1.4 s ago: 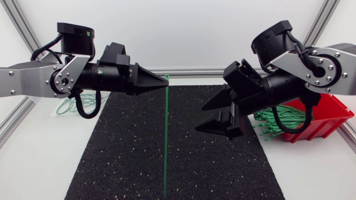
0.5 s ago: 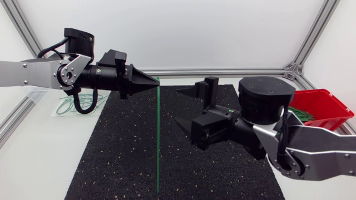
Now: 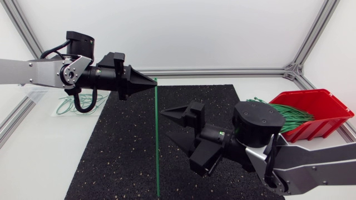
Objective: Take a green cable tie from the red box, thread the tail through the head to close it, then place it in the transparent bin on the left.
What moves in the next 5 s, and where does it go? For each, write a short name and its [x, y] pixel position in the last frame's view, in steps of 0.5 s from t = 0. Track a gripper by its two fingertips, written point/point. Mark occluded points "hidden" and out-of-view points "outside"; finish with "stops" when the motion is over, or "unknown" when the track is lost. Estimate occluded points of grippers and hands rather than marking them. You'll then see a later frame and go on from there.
green cable tie: [157, 137] [157, 137] [156, 138] [156, 139] [156, 139] [160, 133] [167, 127] [170, 131] [179, 119] [181, 121] [181, 127]
robot's left gripper: [158, 86]/[158, 86] [159, 82]/[159, 82] [157, 84]/[157, 84] [159, 90]/[160, 90] [160, 91]/[160, 91] [160, 91]/[160, 91] [164, 95]/[164, 95] [168, 97]/[168, 97] [171, 97]/[171, 97] [173, 100]/[173, 100] [174, 103]/[174, 103]
robot's right gripper: [166, 134]/[160, 111] [161, 153]/[150, 136] [158, 167]/[147, 156] [156, 173]/[150, 168] [155, 172]/[153, 171] [155, 162]/[154, 162] [161, 153]/[161, 153] [167, 160]/[167, 160] [178, 133]/[178, 133] [180, 112]/[180, 112] [180, 137]/[180, 137]

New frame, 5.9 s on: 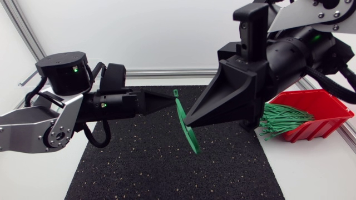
green cable tie: [187, 123] [186, 120] [184, 116] [183, 116] [183, 117] [183, 120] [184, 122] [186, 123] [188, 124] [191, 127] [195, 132]
robot's left gripper: [179, 102]/[179, 102] [178, 98]/[178, 98] [177, 95]/[177, 95] [178, 95]/[178, 95] [177, 94]/[177, 94] [176, 103]/[176, 103] [178, 103]/[178, 103] [179, 103]/[179, 103] [182, 105]/[182, 105] [184, 109]/[184, 109] [188, 115]/[188, 115]
robot's right gripper: [183, 127]/[183, 127] [170, 106]/[170, 106] [172, 102]/[172, 102] [172, 106]/[172, 106] [171, 108]/[171, 108] [172, 106]/[172, 106] [172, 107]/[172, 107] [174, 105]/[174, 105] [176, 105]/[176, 105] [179, 104]/[179, 104] [179, 106]/[179, 106]

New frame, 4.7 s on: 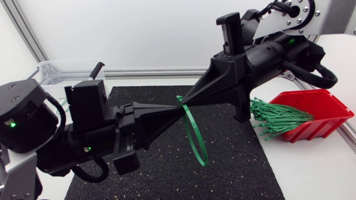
green cable tie: [194, 131] [195, 133] [192, 129] [188, 128] [195, 139] [196, 141] [196, 143] [184, 138] [138, 114] [80, 62] [67, 61]
robot's left gripper: [186, 112]/[186, 112] [187, 116]/[187, 116] [184, 115]/[184, 115] [179, 110]/[179, 111] [187, 120]/[187, 120] [188, 122]/[188, 122] [189, 128]/[189, 128] [183, 126]/[183, 126] [134, 111]/[134, 111] [56, 42]/[56, 42] [58, 56]/[58, 56]
robot's right gripper: [180, 105]/[180, 105] [177, 108]/[177, 108] [174, 100]/[181, 119] [182, 91]/[189, 113] [167, 98]/[175, 118] [172, 105]/[173, 108] [171, 112]/[171, 113] [173, 103]/[181, 118] [198, 111]/[217, 124] [219, 105]/[242, 110] [226, 112]/[251, 115]

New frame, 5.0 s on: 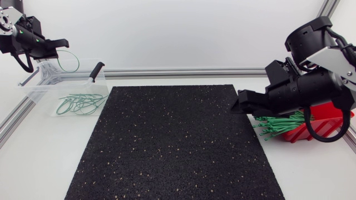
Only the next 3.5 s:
green cable tie: [67, 61] [86, 103] stops
robot's left gripper: [58, 56]/[58, 56] [53, 70]/[74, 67] [52, 71]/[80, 69] [49, 92]/[78, 90] [47, 108]/[77, 106] [43, 117]/[74, 116] [42, 124]/[73, 124] unknown
robot's right gripper: [226, 112]/[251, 115] [231, 113]/[256, 115] [259, 102]/[287, 103] [276, 110]/[307, 110] [278, 116]/[309, 115] [278, 120]/[310, 119] [278, 121]/[310, 120] unknown

